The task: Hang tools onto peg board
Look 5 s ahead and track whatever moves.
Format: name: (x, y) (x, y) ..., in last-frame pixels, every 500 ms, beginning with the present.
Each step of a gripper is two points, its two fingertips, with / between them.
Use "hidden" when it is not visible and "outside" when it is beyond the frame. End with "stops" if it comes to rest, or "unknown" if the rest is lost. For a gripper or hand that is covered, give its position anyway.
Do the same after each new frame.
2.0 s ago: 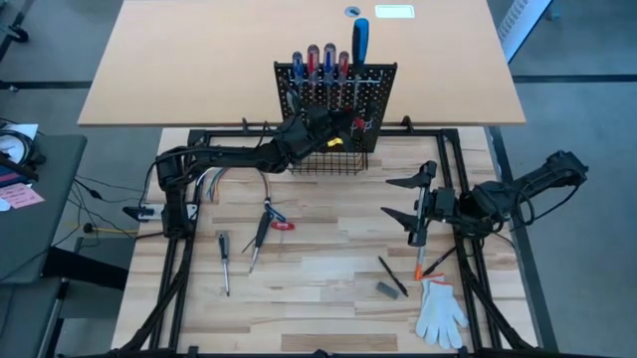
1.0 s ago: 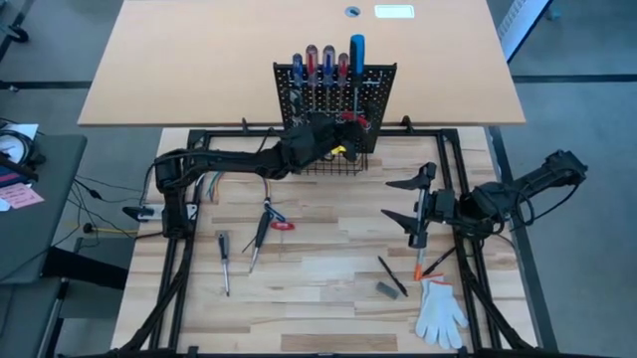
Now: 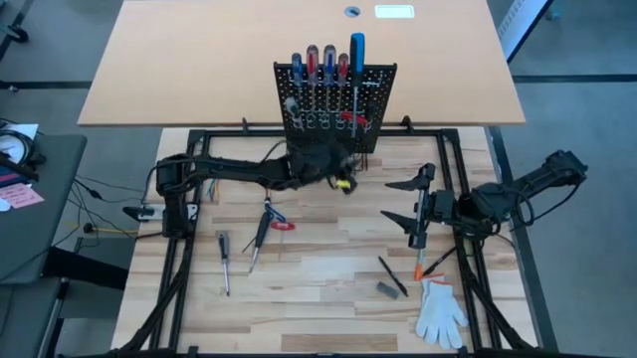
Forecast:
robot's left gripper: (356, 153)/(360, 159) (341, 191)/(342, 196) (307, 203)/(308, 205) stops
robot's right gripper: (382, 209)/(387, 183) (360, 185)/(367, 167) (346, 121)/(348, 118) (343, 113)/(344, 113) (345, 126)/(346, 125) (353, 104)/(354, 103) (353, 102)/(353, 101) (347, 118)/(351, 111) (369, 65)/(388, 47) (354, 62)/(366, 46) (348, 70)/(355, 55)

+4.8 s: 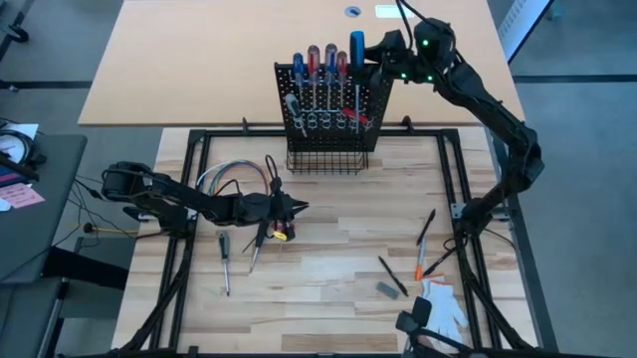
large blue and black screwdriver: (357, 72) (358, 69) (358, 69) (355, 77) (352, 84) (353, 81) (356, 76) (358, 74) stops
robot's right gripper: (348, 69)/(356, 54) (348, 68)/(352, 60) (350, 63)/(353, 55) (349, 61)/(352, 51) (342, 88)/(344, 76) (345, 73)/(349, 61) (349, 64)/(354, 53) (351, 71)/(356, 61) (355, 70)/(364, 56) (364, 68)/(375, 51) (378, 81)/(389, 63)

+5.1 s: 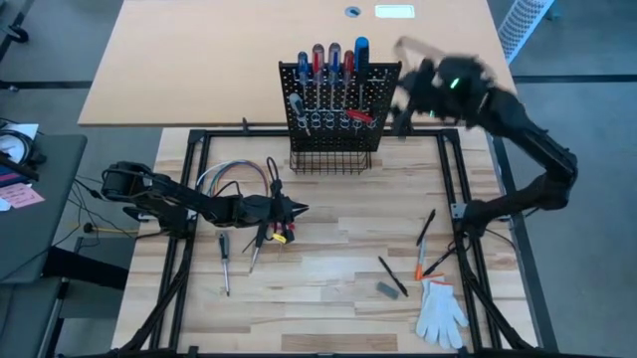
black-handled screwdriver: (260, 239) (260, 239) (260, 239) (260, 239) (260, 239) (260, 239) (253, 237) (247, 234) (273, 213) (300, 204) (310, 214)
gray-handled screwdriver: (225, 260) (225, 260) (225, 260) (225, 260) (225, 260) (225, 260) (225, 260) (213, 243) (208, 236) stops
robot's left gripper: (308, 207)/(309, 208) (308, 208)/(308, 209) (310, 212)/(310, 214) (309, 213)/(309, 214) (284, 190)/(286, 196) (257, 212)/(263, 224) (260, 217)/(267, 227) (263, 221)/(266, 227) (281, 211)/(283, 217) (305, 199)/(306, 207) (313, 212)/(313, 220)
robot's right gripper: (375, 103)/(385, 84) (382, 195)/(387, 180) (355, 234)/(360, 222) (342, 231)/(347, 219) (343, 231)/(348, 220) (343, 231)/(348, 220) (343, 231)/(348, 220) (343, 231)/(348, 220) (343, 231)/(348, 220) (338, 232)/(343, 220) (309, 227)/(313, 206)

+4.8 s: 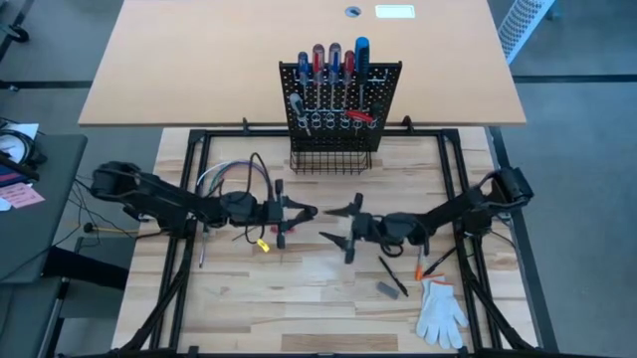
black-handled screwdriver: (311, 213) (310, 217) (312, 211) (321, 161) (320, 102) (320, 103) (321, 103) (320, 104) (316, 111) stops
robot's left gripper: (313, 209)/(313, 217) (312, 213)/(313, 221) (312, 208)/(313, 221) (294, 197)/(298, 214) (294, 198)/(297, 215) (294, 199)/(297, 215) (294, 199)/(297, 215) (294, 199)/(297, 215) (294, 199)/(297, 215) (293, 204)/(296, 221) (270, 208)/(271, 225)
robot's right gripper: (319, 232)/(323, 212) (303, 230)/(306, 210) (306, 222)/(307, 214) (314, 154)/(318, 146) (314, 97)/(319, 89) (311, 99)/(316, 91) (316, 95)/(320, 88) (316, 97)/(322, 89) (308, 107)/(313, 97) (315, 120)/(319, 109) (338, 195)/(339, 186)

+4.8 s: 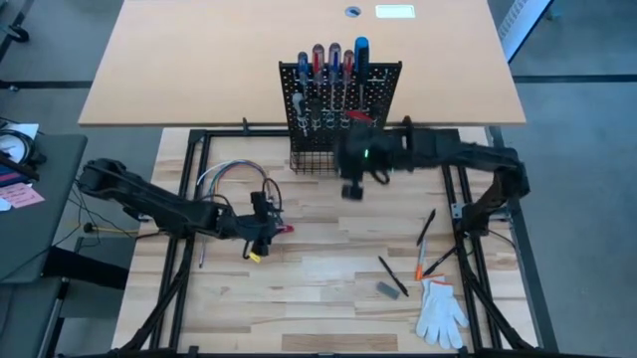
gray-handled screwdriver: (206, 234) (206, 234) (205, 234) (205, 235) (207, 235) (207, 233) (234, 223) (268, 212) (291, 212) (307, 222) (317, 193)
robot's left gripper: (283, 211)/(283, 227) (240, 210)/(246, 224) (205, 232)/(215, 242) (211, 234)/(217, 244) (214, 220)/(222, 229) (206, 218)/(215, 226) (227, 221)/(232, 228) (268, 214)/(271, 220) (301, 207)/(302, 215) (311, 218)/(311, 227) (311, 218)/(311, 226)
robot's right gripper: (332, 167)/(333, 158) (328, 233)/(329, 225) (321, 243)/(322, 235) (320, 246)/(321, 238) (320, 246)/(320, 238) (320, 246)/(320, 238) (320, 246)/(320, 238) (324, 242)/(326, 233) (314, 228)/(318, 211) (308, 230)/(308, 211) (304, 227)/(304, 217)

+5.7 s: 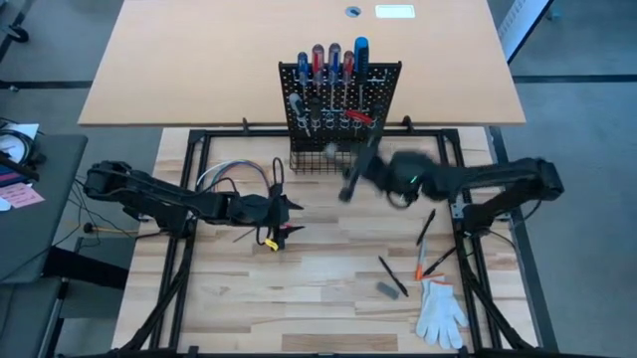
gray-handled screwdriver: (331, 153) (338, 106) (336, 107) (334, 107) (328, 109) stops
robot's left gripper: (304, 209)/(304, 226) (303, 212)/(304, 229) (304, 212)/(304, 229) (304, 212)/(304, 229) (303, 212)/(304, 229) (298, 210)/(299, 227) (290, 210)/(290, 227) (287, 215)/(285, 231) (278, 224)/(275, 240) (277, 222)/(274, 238) (282, 226)/(279, 240)
robot's right gripper: (325, 154)/(330, 145) (334, 102)/(340, 95) (332, 105)/(338, 99) (331, 106)/(342, 95) (326, 123)/(334, 112) (335, 195)/(338, 185) (340, 233)/(343, 225) (332, 228)/(336, 221) stops

